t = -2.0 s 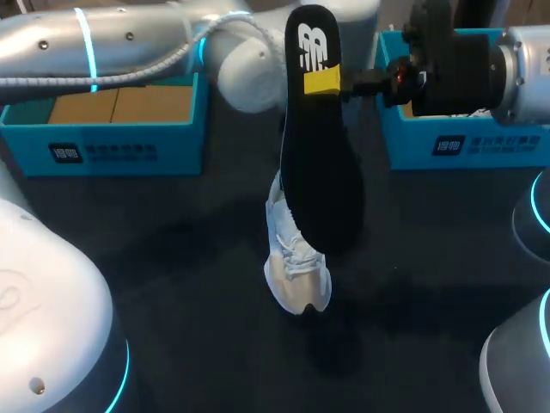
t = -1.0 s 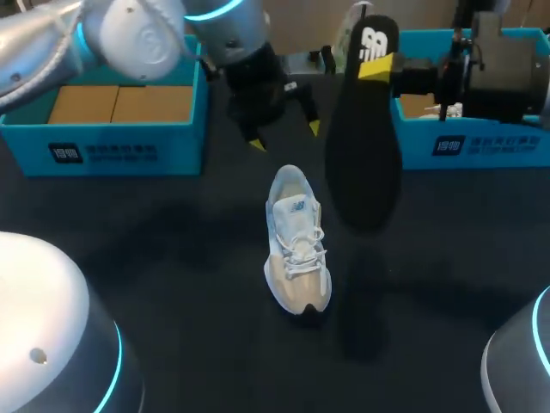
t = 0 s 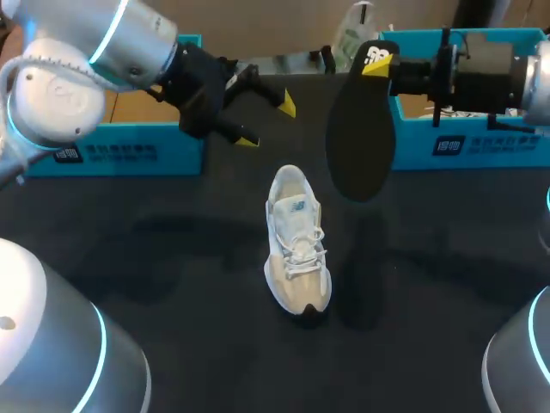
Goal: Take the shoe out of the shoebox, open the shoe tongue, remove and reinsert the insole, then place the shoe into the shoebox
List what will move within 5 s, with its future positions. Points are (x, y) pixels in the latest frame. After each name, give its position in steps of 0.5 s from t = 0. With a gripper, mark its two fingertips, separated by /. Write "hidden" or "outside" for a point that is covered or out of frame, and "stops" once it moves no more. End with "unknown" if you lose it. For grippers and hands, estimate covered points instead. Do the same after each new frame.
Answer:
black and blue insole: (362, 125) (358, 120) (360, 119) (344, 117) (320, 123) (293, 132) (296, 129) (295, 126) (282, 125) (265, 126) (258, 127)
robot's left gripper: (292, 114)/(259, 141) (288, 116)/(258, 144) (286, 101)/(263, 134) (281, 100)/(266, 136) (283, 105)/(277, 139) (295, 112)/(293, 130) (296, 117)/(295, 126) (299, 123)/(298, 126) (278, 120)/(278, 123) (260, 122)/(260, 125) (255, 123)/(254, 125)
robot's right gripper: (364, 73)/(364, 75) (358, 71)/(358, 72) (362, 70)/(362, 72) (343, 74)/(343, 75) (316, 80)/(316, 82) (292, 91)/(292, 93) (294, 92)/(294, 93) (298, 80)/(298, 92) (310, 66)/(310, 106) (330, 75)/(330, 113) (341, 77)/(338, 117)

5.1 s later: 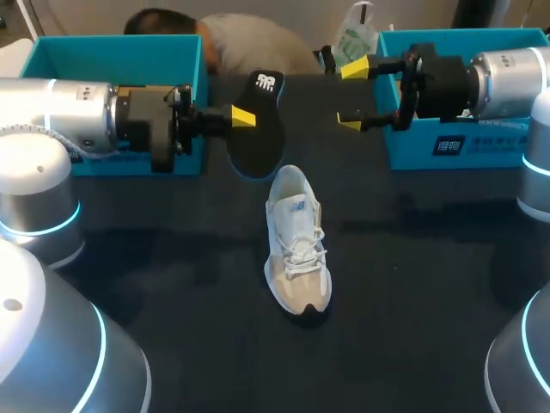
black and blue insole: (257, 127) (255, 127) (255, 125) (255, 115) (254, 110) (258, 124) (260, 134) (264, 141) (268, 145) (272, 140) (277, 141)
robot's left gripper: (255, 123)/(254, 125) (253, 122)/(253, 125) (252, 121)/(252, 125) (251, 110)/(251, 113) (249, 104)/(248, 105) (253, 111)/(253, 111) (256, 117)/(255, 115) (258, 120)/(257, 119) (264, 124)/(263, 122) (267, 120)/(267, 118) (278, 121)/(278, 119)
robot's right gripper: (341, 77)/(338, 117) (341, 78)/(338, 117) (341, 77)/(338, 117) (341, 77)/(338, 117) (341, 77)/(338, 117) (341, 77)/(338, 117) (341, 77)/(338, 117) (341, 77)/(338, 117) (339, 86)/(340, 124) (338, 91)/(348, 125) (318, 81)/(343, 115)

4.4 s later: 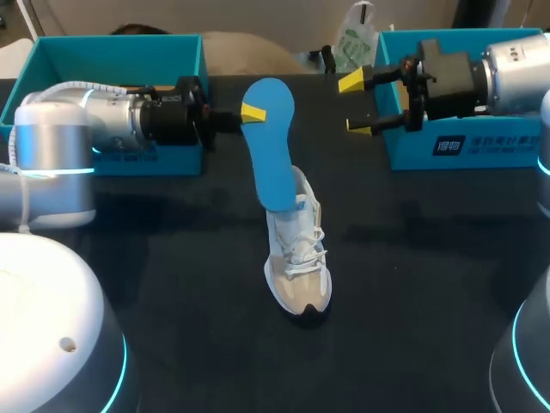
black and blue insole: (271, 140) (276, 141) (281, 142) stops
robot's left gripper: (265, 119)/(265, 117) (277, 123)/(277, 120) stops
robot's right gripper: (339, 91)/(347, 124) (323, 84)/(345, 118) (305, 71)/(342, 105) (300, 74)/(347, 103) (288, 84)/(342, 98) (272, 94)/(328, 96) (260, 104)/(316, 101) (257, 106)/(313, 103) (257, 104)/(313, 102) (280, 101)/(336, 102) (296, 94)/(350, 101)

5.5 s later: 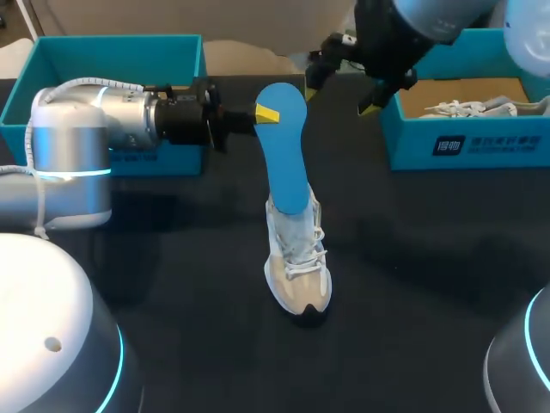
black and blue insole: (284, 144) (284, 144) (284, 144) (284, 144) (284, 144) (284, 144) (278, 121) (268, 88) (266, 76) stops
robot's left gripper: (278, 120)/(278, 118) (278, 120)/(278, 118) (278, 120)/(278, 118) (278, 120)/(278, 118) (278, 120)/(278, 118) (278, 120)/(278, 118) (274, 101)/(274, 99) (263, 79)/(263, 78) (263, 78)/(263, 79) (261, 81)/(261, 83) (261, 84)/(261, 87)
robot's right gripper: (308, 98)/(356, 110) (319, 107)/(358, 124) (331, 111)/(360, 131) (340, 115)/(358, 140) (345, 120)/(357, 147) stops

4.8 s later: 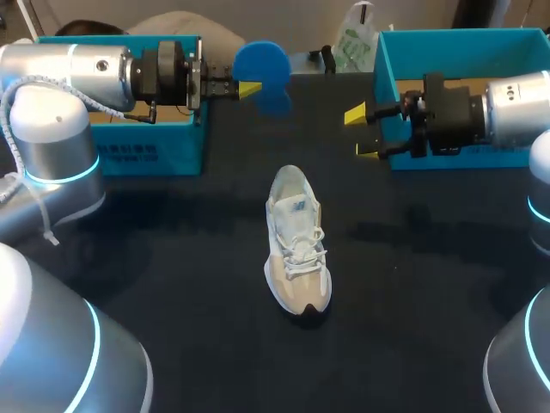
black and blue insole: (265, 75) (268, 86) (270, 98) (275, 105) (283, 111) (295, 115) (305, 116) (308, 117) (312, 113) (314, 103) (308, 94)
robot's left gripper: (261, 81)/(261, 84) (262, 89)/(262, 92) (265, 102)/(265, 104) (273, 111)/(273, 113) (278, 116)/(278, 117) (292, 119)/(292, 121) (301, 118)/(301, 120) (304, 120)/(304, 121) (298, 108)/(296, 127) (268, 88)/(264, 129) (253, 97)/(249, 145)
robot's right gripper: (345, 122)/(356, 149) (345, 122)/(356, 149) (345, 123)/(356, 149) (345, 123)/(355, 150) (330, 120)/(340, 148) (311, 116)/(320, 144) (304, 128)/(307, 136) (304, 132)/(305, 134) (308, 129)/(308, 130) (314, 127)/(314, 127) (305, 125)/(305, 124)

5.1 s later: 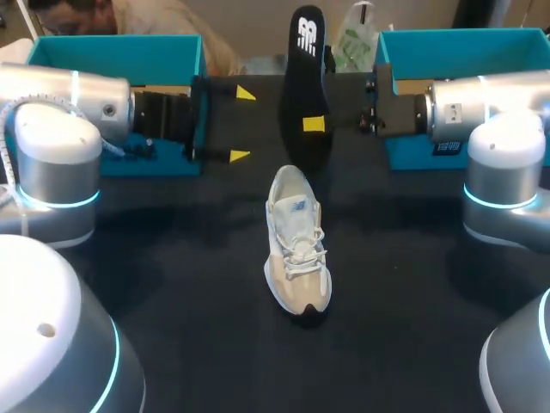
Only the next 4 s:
black and blue insole: (306, 93) (299, 93) (298, 93) (292, 108) (287, 123) (286, 128) (288, 136) (290, 143) (291, 149)
robot's left gripper: (253, 103)/(248, 150) (254, 130)/(245, 175) (251, 154)/(240, 196) (255, 170)/(244, 210) (263, 173)/(254, 213) (269, 176)/(261, 216) stops
robot's right gripper: (303, 126)/(304, 126) (298, 126)/(299, 126) (297, 130)/(297, 129) (290, 144)/(290, 143) (284, 162)/(284, 161) (284, 162)/(283, 162) (286, 174)/(286, 173) (287, 183)/(287, 183) (291, 185)/(291, 185)

